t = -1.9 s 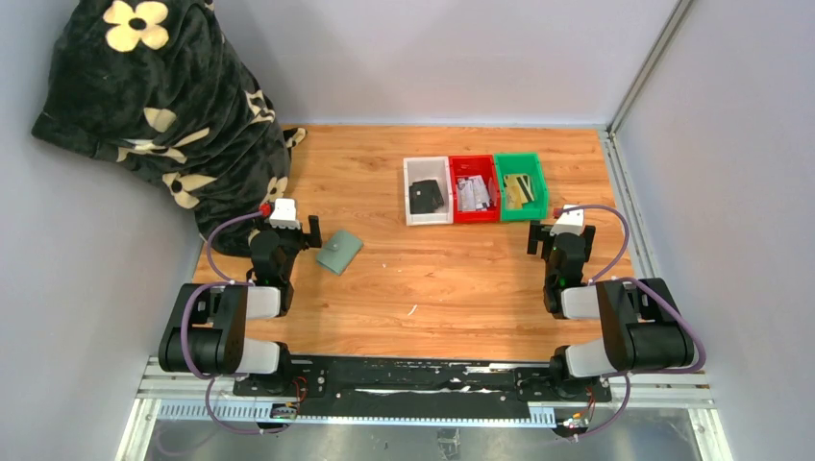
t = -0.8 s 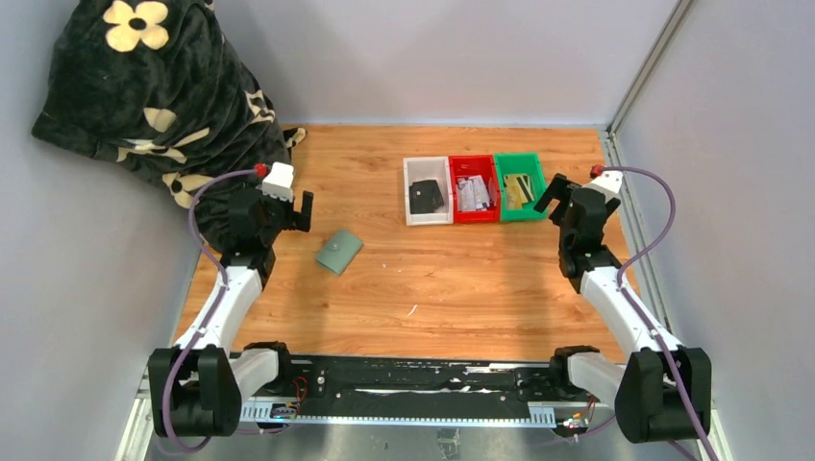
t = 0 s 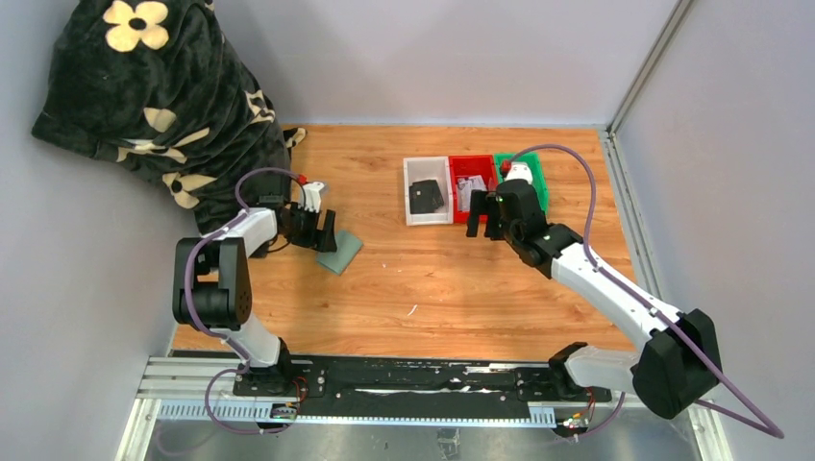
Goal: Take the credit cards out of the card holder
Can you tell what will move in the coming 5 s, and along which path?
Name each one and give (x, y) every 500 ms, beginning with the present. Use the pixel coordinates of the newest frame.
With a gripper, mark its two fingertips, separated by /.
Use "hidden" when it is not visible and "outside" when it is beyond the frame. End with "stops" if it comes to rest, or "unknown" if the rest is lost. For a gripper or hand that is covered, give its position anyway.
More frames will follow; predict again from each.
green card holder: (339, 251) (339, 251) (340, 249) (344, 252) (349, 254) (349, 248) (351, 251) (365, 245) (370, 234) (366, 227) (363, 225)
robot's left gripper: (315, 240)/(338, 246) (328, 248)/(334, 249) (331, 245)/(331, 245) (338, 249)/(338, 249) (342, 247)/(342, 247) (340, 245)/(340, 245) (340, 249)/(340, 249) (329, 231)/(349, 259) (343, 231)/(355, 245) (344, 231)/(354, 241) (349, 227)/(351, 229)
robot's right gripper: (469, 220)/(505, 220) (452, 214)/(488, 209) (427, 227)/(457, 218) (408, 248)/(433, 236) (387, 261)/(405, 247) (357, 269)/(366, 260) (355, 265)/(358, 262) (373, 257)/(374, 255) (379, 244)/(379, 241) (377, 238)/(377, 235) (371, 238)/(371, 236)

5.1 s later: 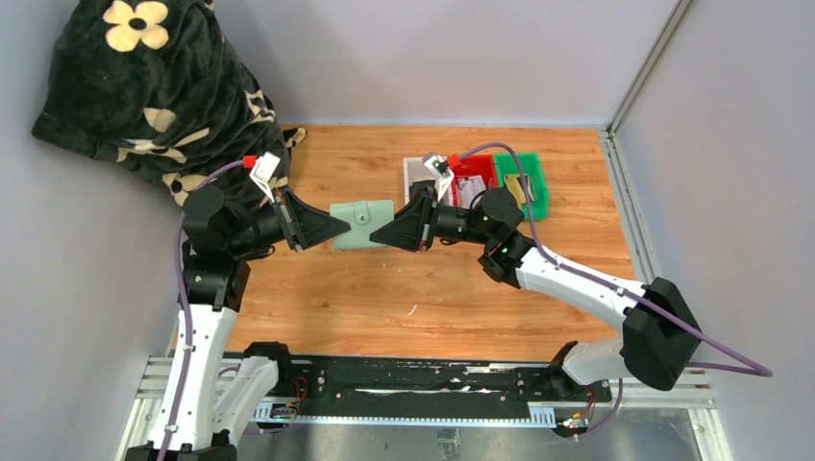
green card holder: (362, 224) (351, 224) (345, 229) (342, 231) (344, 234) (349, 237) (354, 242) (358, 245) (359, 250) (358, 255) (359, 258)
robot's left gripper: (349, 226)/(349, 226) (339, 224)/(340, 224) (334, 229)/(335, 230) (334, 232)/(335, 233) (333, 232)/(334, 233) (336, 234)/(337, 234) (342, 243)/(343, 243) (344, 245)/(345, 245) (345, 251)/(346, 252) (345, 256)/(346, 257) (345, 259)/(345, 260)
robot's right gripper: (370, 236)/(370, 233) (376, 212)/(394, 202) (347, 226)/(365, 217) (338, 228)/(357, 219) (342, 223)/(346, 222) (348, 221)/(363, 213) (379, 226)/(400, 212) (370, 259)/(382, 240) (360, 239)/(366, 223) (355, 226)/(356, 220) (351, 217)/(351, 217)

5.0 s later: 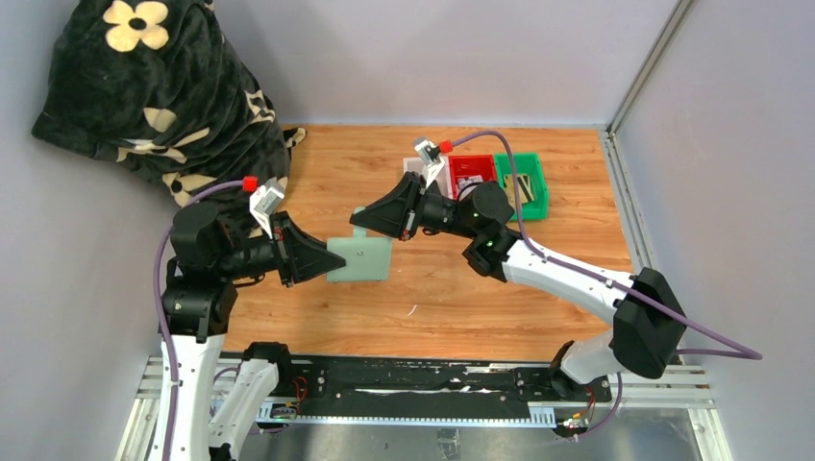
green card holder: (358, 259) (372, 257) (381, 271) (366, 280) (353, 278) (351, 280) (349, 275) (348, 264) (347, 258) stops
robot's left gripper: (345, 259)/(345, 260) (338, 252)/(347, 276) (336, 254)/(347, 278) (335, 250)/(347, 279) (342, 266)/(344, 275) (344, 276)/(344, 276) (340, 270)/(340, 270) (342, 261)/(342, 261) (341, 253)/(341, 253) stops
robot's right gripper: (351, 216)/(351, 216) (358, 222)/(358, 222) (365, 227)/(365, 227) (351, 238)/(351, 238) (328, 244)/(328, 244) (347, 241)/(346, 224) (395, 268)/(394, 243) (392, 269)/(389, 245) (386, 280)/(382, 257) (371, 271)/(369, 247) (359, 247)/(357, 223)

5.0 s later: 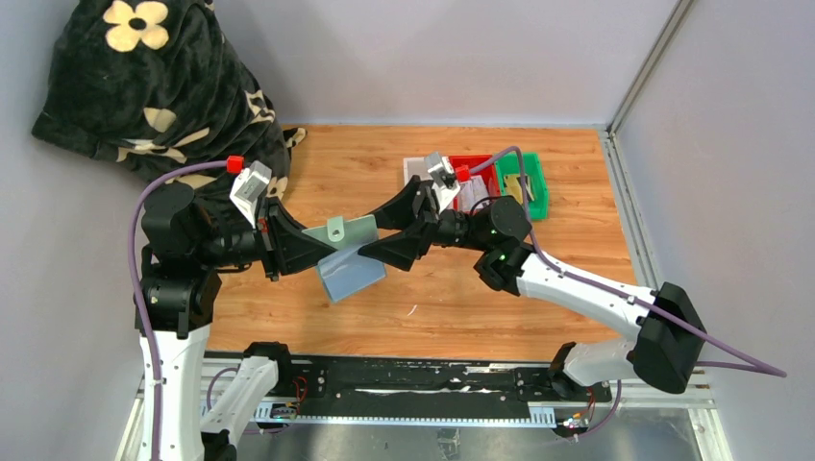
green card holder: (345, 257) (345, 260) (355, 252) (357, 243) (348, 234) (348, 219) (345, 216) (344, 216) (346, 221) (349, 228) (350, 234)
robot's left gripper: (340, 253)/(340, 253) (339, 255)/(339, 255) (335, 238)/(340, 272) (336, 238)/(342, 255) (338, 231)/(338, 231) (336, 216)/(336, 216) (335, 217)/(335, 217) (335, 217)/(335, 217) (335, 221)/(335, 221) (335, 221)/(335, 221) (337, 227)/(337, 227)
robot's right gripper: (359, 249)/(357, 223) (358, 239)/(358, 239) (378, 233)/(378, 233) (366, 240)/(366, 240) (366, 256)/(361, 242) (384, 265)/(382, 256) (375, 247)/(375, 242) (373, 247)/(373, 237) (368, 229)/(366, 217) (358, 229)/(353, 210) (351, 220)/(350, 217)

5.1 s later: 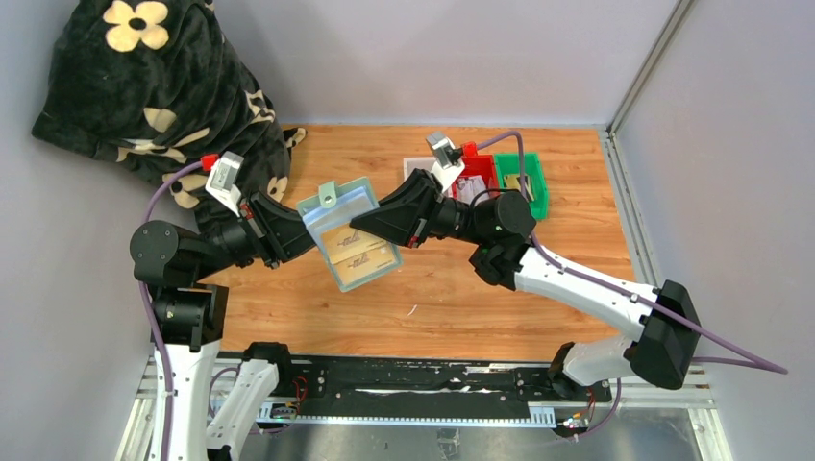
green card holder: (350, 234) (373, 239) (372, 252) (367, 257) (361, 260) (357, 259) (356, 260) (355, 265) (355, 271) (352, 257) (351, 238)
gold credit card: (353, 239) (373, 248) (369, 261) (364, 263) (359, 263) (356, 260) (355, 262) (355, 268) (354, 274) (354, 258) (354, 241)
second gold credit card: (363, 261) (386, 266) (391, 271) (387, 273) (381, 273) (379, 272) (379, 272) (379, 274) (379, 277) (376, 258) (375, 234)
robot's left gripper: (337, 227)/(337, 227) (322, 204)/(336, 233) (328, 229)/(341, 262) (339, 252)/(348, 282) (348, 275)/(348, 277) (349, 268)/(349, 269) (345, 257)/(348, 278) (349, 266)/(350, 276) (350, 276)/(350, 278) (348, 255)/(349, 257) (350, 239)/(350, 240)
robot's right gripper: (351, 219)/(351, 217) (374, 229)/(374, 227) (362, 249)/(362, 248) (349, 261)/(349, 260) (340, 270)/(339, 260) (370, 270)/(369, 265) (368, 262)/(368, 261) (367, 275)/(367, 274) (370, 274)/(371, 257) (417, 228)/(422, 210) (384, 261)/(385, 248)

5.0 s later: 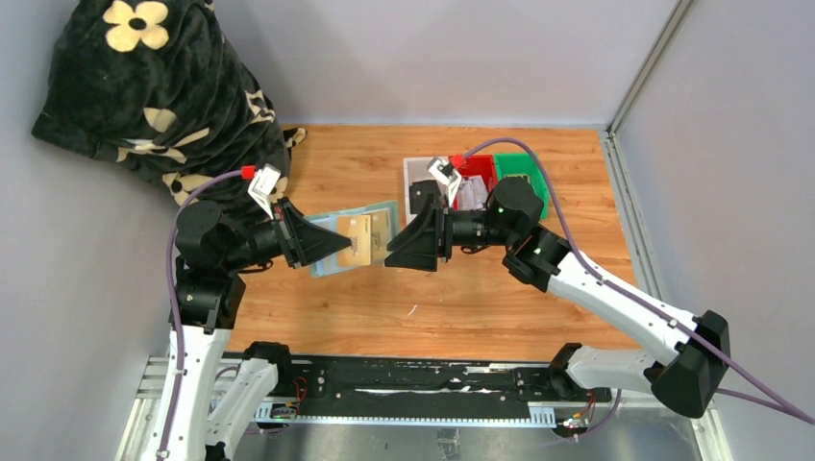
gold credit card: (354, 241) (354, 238) (353, 241) (354, 245) (362, 249) (364, 245) (364, 242) (396, 229) (454, 198) (512, 191) (516, 191)
robot's right gripper: (385, 260)/(387, 247) (373, 257)/(373, 247) (364, 249)/(363, 244) (359, 245)/(359, 245) (372, 250)/(372, 250) (371, 251)/(370, 247) (365, 245)/(365, 244) (397, 232)/(397, 232) (456, 195)/(456, 195) (509, 194)/(509, 194) (524, 180)/(524, 180)

